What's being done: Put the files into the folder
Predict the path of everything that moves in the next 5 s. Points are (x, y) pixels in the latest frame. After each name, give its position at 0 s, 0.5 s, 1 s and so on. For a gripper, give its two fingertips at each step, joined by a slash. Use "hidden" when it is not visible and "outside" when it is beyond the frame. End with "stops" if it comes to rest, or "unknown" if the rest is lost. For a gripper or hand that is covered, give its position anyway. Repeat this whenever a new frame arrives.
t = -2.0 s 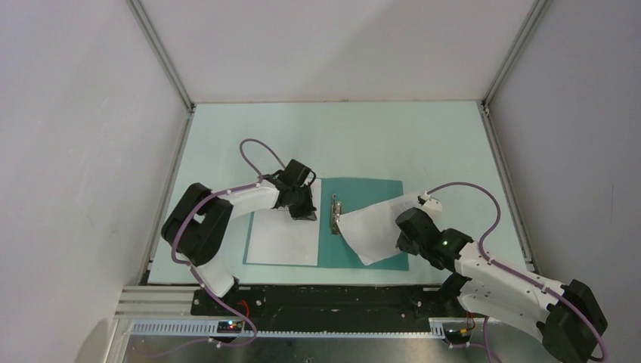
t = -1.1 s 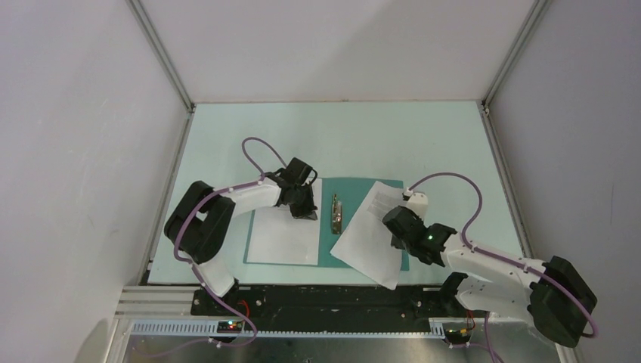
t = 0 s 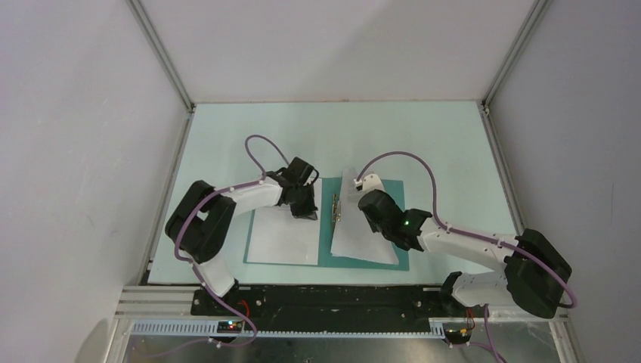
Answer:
teal folder with metal clip: (327, 223) (320, 219) (316, 218) stops
white printed sheet: (368, 217) (359, 218) (355, 219) stops
white printed sheet: (285, 221) (279, 214) (276, 212) stops
robot's left gripper: (315, 217)/(315, 217) (306, 211)/(306, 211) (305, 210)/(305, 210) (304, 210)/(304, 210) (304, 210)/(304, 210) (304, 210)/(304, 210) (304, 210)/(304, 210) (304, 210)/(304, 210) (304, 210)/(304, 210) (300, 211)/(302, 210) (286, 207)/(287, 207)
robot's right gripper: (375, 213)/(375, 213) (371, 214)/(371, 214) (367, 216)/(367, 216) (367, 217)/(367, 217) (368, 217)/(368, 217) (364, 218)/(364, 218) (363, 219)/(366, 218) (356, 221)/(379, 214) (373, 214)/(400, 212) (361, 205)/(375, 206) (328, 201)/(334, 202)

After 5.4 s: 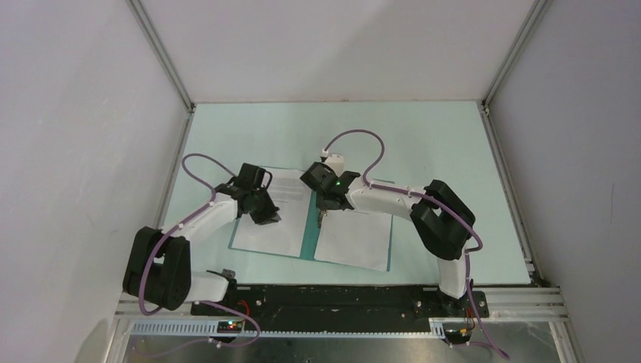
white printed sheet: (356, 222) (356, 222) (357, 223) (360, 223) (361, 218) (363, 211) (366, 206) stops
white printed sheet: (273, 211) (274, 211) (275, 213) (276, 218) (278, 217) (281, 217) stops
robot's left gripper: (277, 218)/(279, 218) (278, 215)/(279, 215) (278, 215)/(279, 214) (278, 215)/(279, 215) (282, 210)/(284, 208) (298, 194)/(303, 191) (319, 195)/(325, 193) (318, 191)/(324, 190) (324, 194)/(328, 193) stops
robot's right gripper: (324, 203)/(328, 203) (327, 205)/(330, 205) (327, 208)/(327, 208) (330, 220)/(330, 220) (331, 220)/(331, 220) (334, 207)/(334, 207) (337, 206)/(337, 206) (337, 205)/(337, 205) (337, 205)/(337, 205) (339, 208)/(339, 208) (337, 198)/(341, 198)

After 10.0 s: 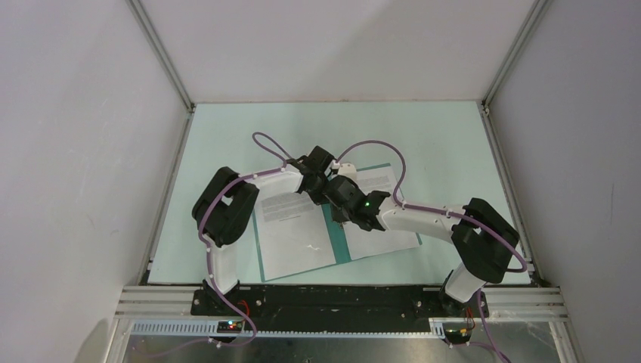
robot's left gripper: (333, 202)/(333, 202) (333, 202)/(333, 202) (333, 202)/(333, 202) (333, 202)/(333, 202) (333, 202)/(333, 202) (333, 202)/(333, 202) (334, 201)/(334, 201) (333, 209)/(338, 208) (338, 214)/(338, 214) stops
robot's right gripper: (333, 211)/(338, 210) (334, 211)/(339, 211) (339, 213)/(341, 212) (341, 219)/(342, 219) (342, 224)/(343, 224) stops

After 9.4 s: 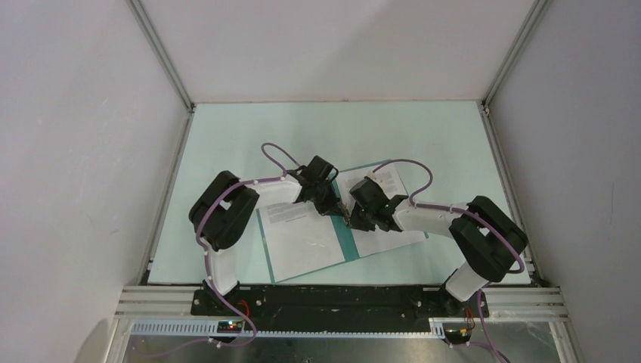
teal folder with metal clip: (335, 219) (335, 219) (337, 218) (337, 218) (335, 217) (335, 217) (335, 217) (339, 212) (343, 207) stops
white printed sheet: (295, 230) (295, 230) (296, 226) (296, 224) (295, 221) (294, 221) (294, 221) (299, 217) (303, 210) stops
robot's left gripper: (342, 216)/(342, 216) (342, 216)/(342, 216) (342, 216)/(342, 216) (342, 214)/(342, 214) (336, 212)/(341, 209) (306, 192)/(324, 183) (248, 211)/(269, 194) (248, 223)/(270, 208) (255, 227)/(277, 213) (249, 220)/(272, 207) (248, 220)/(271, 206)
robot's right gripper: (351, 225)/(351, 225) (348, 226)/(348, 226) (347, 226)/(347, 226) (345, 226)/(345, 226) (341, 225)/(345, 226) (336, 214)/(348, 214) (338, 215)/(349, 213) (344, 211)/(346, 210) (351, 206)/(351, 206) (340, 210)/(352, 209) (348, 205)/(355, 204)

